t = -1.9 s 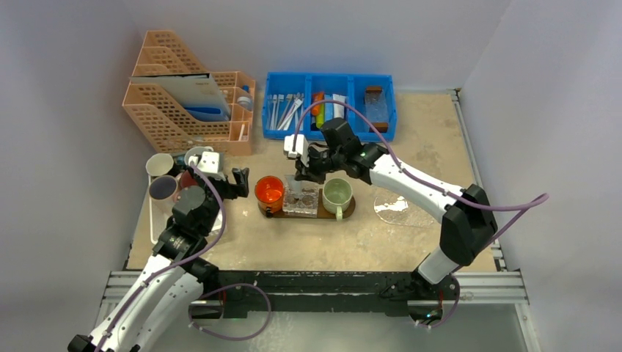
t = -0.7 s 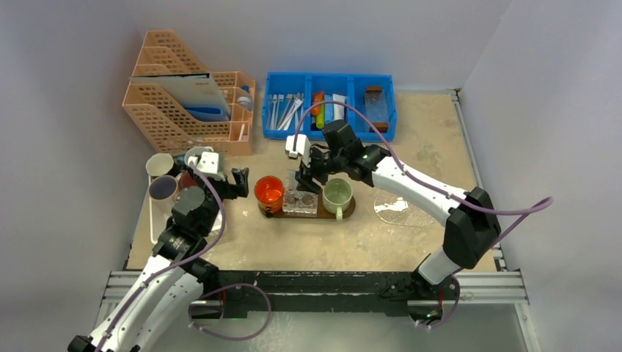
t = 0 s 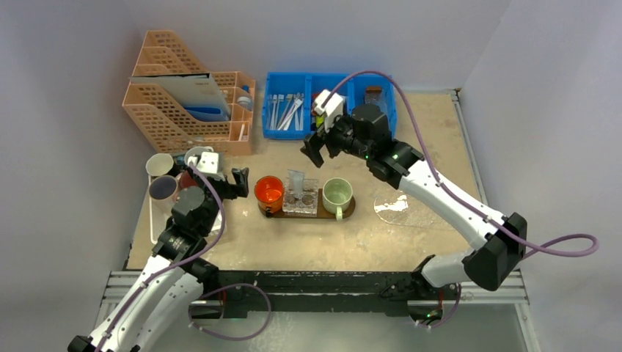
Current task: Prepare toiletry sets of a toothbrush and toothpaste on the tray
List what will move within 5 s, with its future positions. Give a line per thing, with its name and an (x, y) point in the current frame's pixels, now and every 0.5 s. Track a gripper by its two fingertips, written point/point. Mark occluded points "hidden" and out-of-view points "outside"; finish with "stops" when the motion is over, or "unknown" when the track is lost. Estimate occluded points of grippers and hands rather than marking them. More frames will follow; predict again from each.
robot's left gripper: (220, 164)/(247, 168) (221, 166)/(250, 170) (221, 166)/(251, 170) (221, 166)/(251, 170) (221, 165)/(251, 169) (221, 165)/(251, 169) (221, 166)/(251, 169) (221, 166)/(252, 169) (220, 167)/(250, 168) (225, 158)/(254, 152) (233, 156)/(259, 145)
robot's right gripper: (302, 147)/(323, 124) (317, 125)/(346, 117) (319, 129)/(345, 126) (323, 128)/(343, 128) (326, 125)/(343, 125) (328, 128)/(344, 128) (335, 128)/(342, 128) (337, 122)/(344, 123) stops

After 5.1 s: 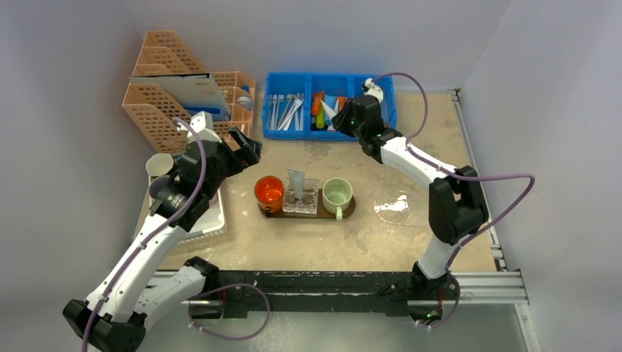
white toothpaste tube with orange cap: (331, 113) (328, 109) (324, 104) (317, 97) (309, 88) (301, 82) (296, 79) (292, 77) (287, 79) (283, 82) (279, 87)
robot's left gripper: (235, 154)/(260, 143) (243, 153)/(266, 140) (259, 143)/(278, 127) (279, 132)/(294, 114) (278, 114)/(288, 98) (286, 99)/(294, 89) (290, 90)/(294, 85) (294, 85)/(295, 82) (296, 83)/(296, 82) (294, 83)/(294, 83) (286, 91)/(287, 91)
robot's right gripper: (334, 119)/(341, 121) (336, 117)/(341, 121) (332, 115)/(336, 119) (329, 109)/(331, 114) (325, 103)/(326, 107) (321, 99)/(321, 103) (318, 97)/(316, 102) (315, 96)/(313, 101) (310, 98)/(308, 103) (308, 101)/(306, 110) (310, 117)/(316, 124)

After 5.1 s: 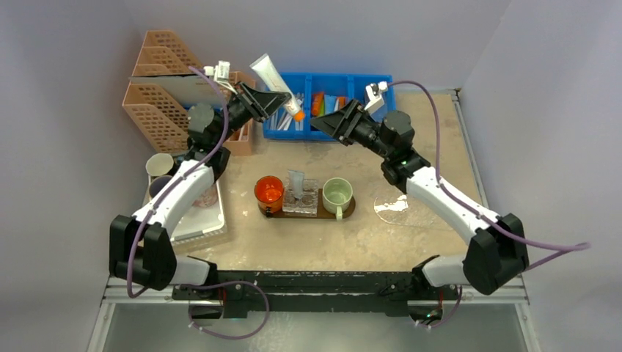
white toothpaste tube with orange cap: (278, 88) (292, 102) (306, 116) (314, 127) (318, 132) (318, 134) (322, 143) (320, 158) (313, 170) stops
robot's left gripper: (287, 93)/(289, 93) (288, 99)/(290, 101) (308, 123)/(310, 126) (317, 134)/(318, 137) (321, 137)/(322, 141) (315, 136)/(318, 145) (278, 132)/(292, 147) (239, 144)/(264, 154) (224, 157)/(251, 163) stops
robot's right gripper: (310, 120)/(319, 125) (321, 115)/(337, 105) (326, 111)/(342, 95) (322, 114)/(334, 98) (322, 115)/(325, 111) (324, 116)/(324, 116) (326, 127)/(326, 126) (321, 146)/(321, 145) (313, 157)/(313, 157) stops

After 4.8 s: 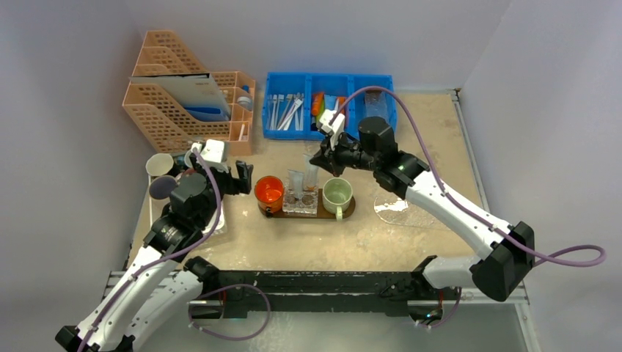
robot's left gripper: (224, 159)/(252, 165) (225, 159)/(252, 165) (225, 159)/(252, 164) (225, 159)/(252, 165) (225, 159)/(252, 164) (224, 159)/(251, 164) (224, 159)/(251, 164) (223, 158)/(251, 163) (223, 158)/(251, 162) (225, 156)/(253, 161) (233, 140)/(263, 146)
robot's right gripper: (311, 159)/(311, 159) (309, 158)/(309, 158) (309, 159)/(309, 159) (310, 165)/(310, 165) (306, 167)/(307, 167) (307, 172)/(307, 172) (307, 174)/(307, 173) (306, 177)/(310, 170) (308, 177)/(321, 157) (324, 164)/(347, 142) (345, 157)/(374, 139)

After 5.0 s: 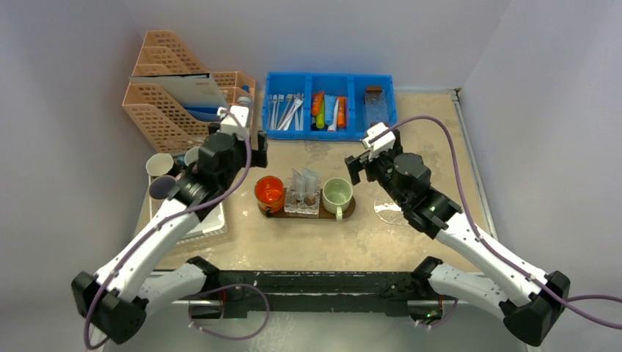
white toothbrush: (289, 114) (289, 114) (289, 114) (289, 114) (288, 111) (288, 105) (287, 97) (286, 89) (286, 84) (297, 94) (307, 104)
robot's left gripper: (235, 138)/(265, 143) (251, 113)/(279, 115) (269, 117)/(288, 118) (279, 117)/(289, 118) (282, 122)/(290, 123) (284, 122)/(286, 123) (285, 108)/(286, 108) (279, 96)/(280, 97) (277, 105)/(279, 106) (286, 117)/(287, 118) (295, 126)/(297, 127)
robot's right gripper: (346, 158)/(375, 140) (353, 162)/(383, 146) (354, 166)/(382, 149) (353, 172)/(380, 155) (350, 174)/(377, 156) (349, 174)/(376, 156) (347, 173)/(373, 156) (344, 164)/(372, 148) (335, 143)/(364, 129) (328, 124)/(357, 114) (324, 121)/(344, 115)

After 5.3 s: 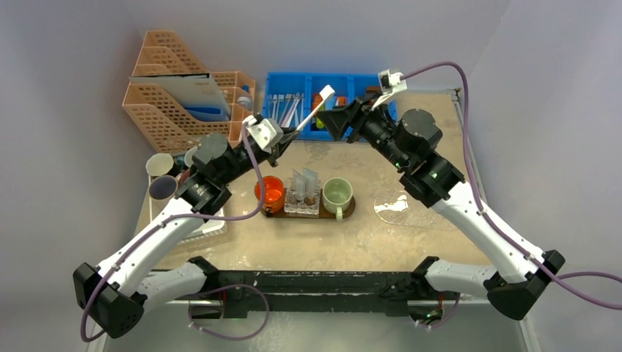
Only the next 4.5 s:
white toothbrush: (314, 111) (313, 113) (311, 118) (311, 135) (308, 164) (305, 188) (303, 196) (301, 203) stops
robot's left gripper: (299, 129)/(300, 131) (300, 132)/(301, 133) (299, 135)/(301, 136) (279, 129)/(290, 139) (247, 130)/(272, 141) (229, 143)/(260, 150) (222, 148)/(255, 154) stops
robot's right gripper: (319, 111)/(333, 106) (315, 106)/(322, 103) (315, 110)/(315, 110) (313, 128)/(313, 128) (310, 163)/(310, 162) (305, 190)/(305, 189) (303, 200)/(302, 200) (302, 203)/(302, 202) stops

